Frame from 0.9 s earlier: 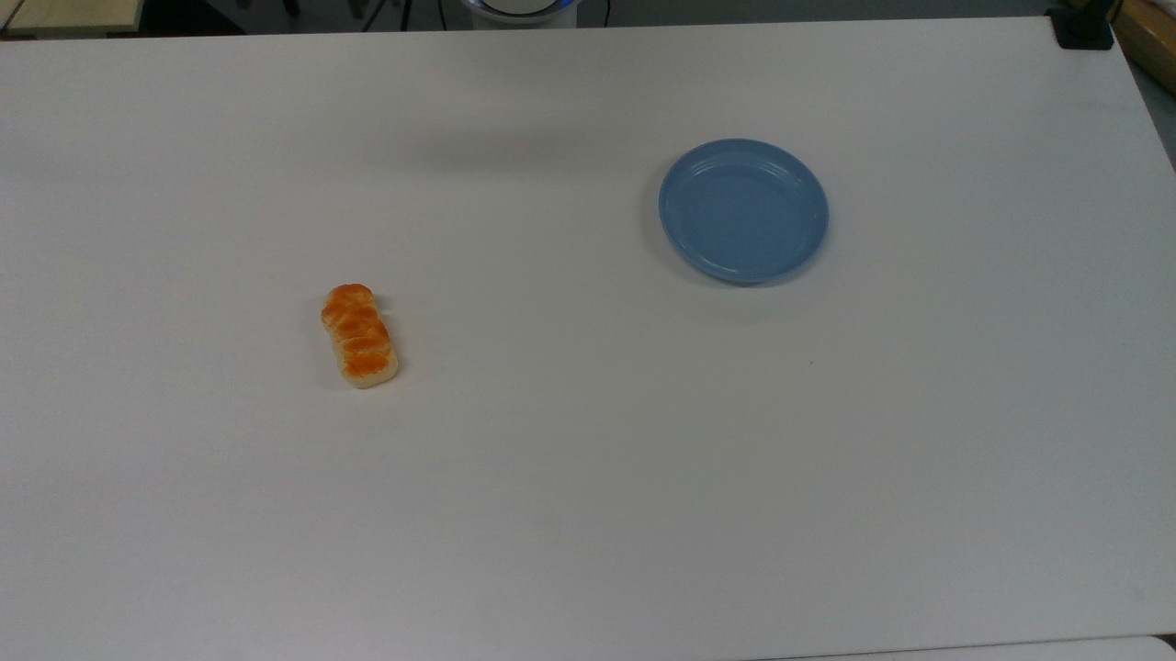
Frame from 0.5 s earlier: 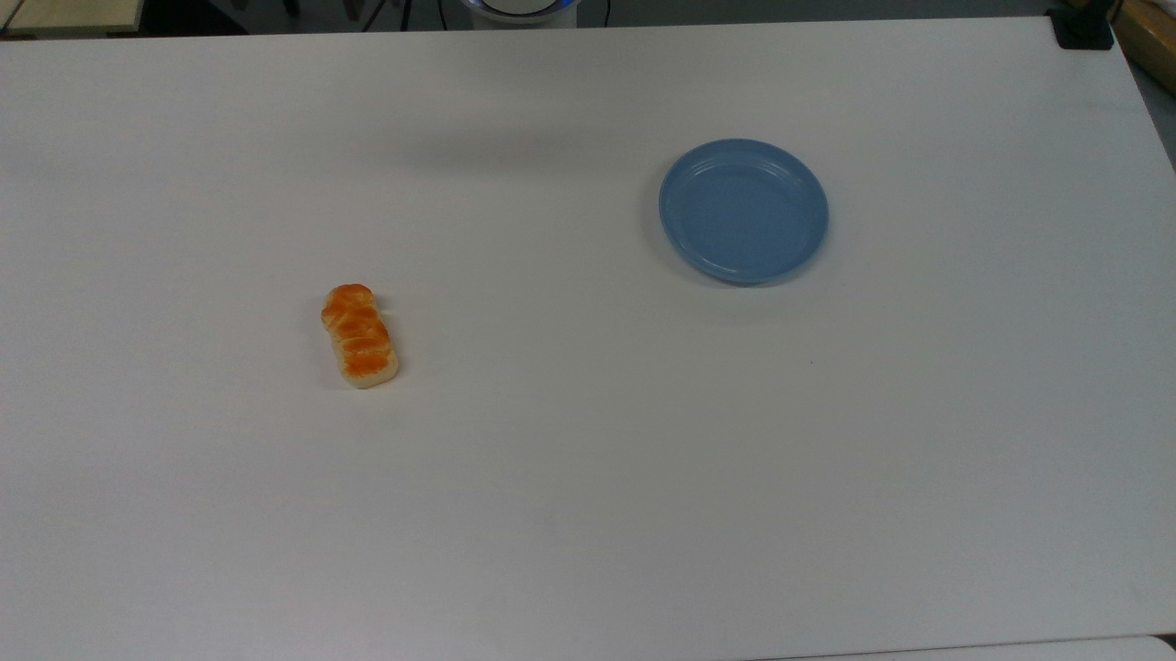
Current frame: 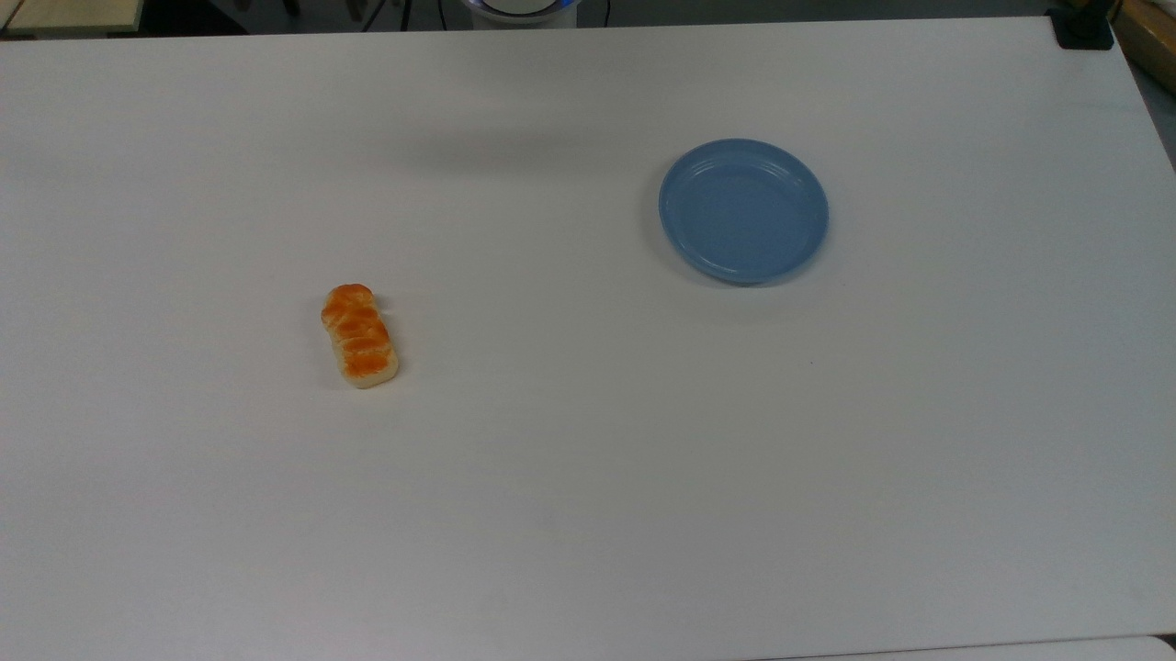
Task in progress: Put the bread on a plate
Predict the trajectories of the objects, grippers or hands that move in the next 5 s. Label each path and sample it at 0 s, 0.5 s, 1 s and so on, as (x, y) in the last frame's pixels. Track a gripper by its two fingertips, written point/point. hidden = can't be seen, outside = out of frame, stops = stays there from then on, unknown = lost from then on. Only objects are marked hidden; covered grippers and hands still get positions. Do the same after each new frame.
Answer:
golden bread roll: (360, 336) (360, 336) (360, 336) (360, 336) (360, 336) (360, 336) (359, 339) (354, 346) (355, 350) (347, 321) (408, 267)
gripper: (252, 5)/(355, 15) (285, 36)/(387, 43) (274, 173)/(372, 176) (254, 242)/(346, 235) (291, 304)/(375, 295) (289, 308)/(372, 300) (298, 317)/(373, 308) (316, 327)/(363, 324) (329, 328)/(353, 326) (319, 304)/(342, 303) (363, 231)/(387, 228)

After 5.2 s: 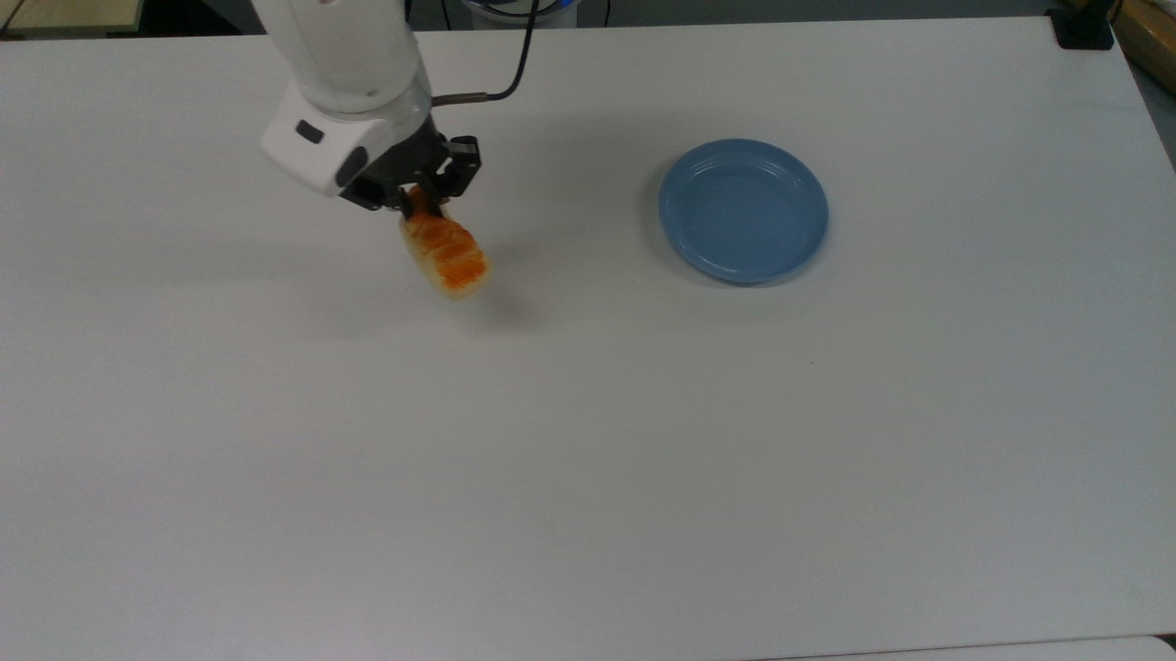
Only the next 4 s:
golden bread roll: (443, 244) (585, 239) (729, 213) (828, 189) (777, 224) (735, 222) stops
gripper: (413, 218)/(437, 214) (551, 216)/(575, 212) (719, 176)/(742, 170) (807, 165)/(829, 160) (744, 205)/(779, 198) (705, 209)/(780, 201) (620, 172)/(707, 175) (425, 149)/(516, 166) (337, 90)/(432, 104)

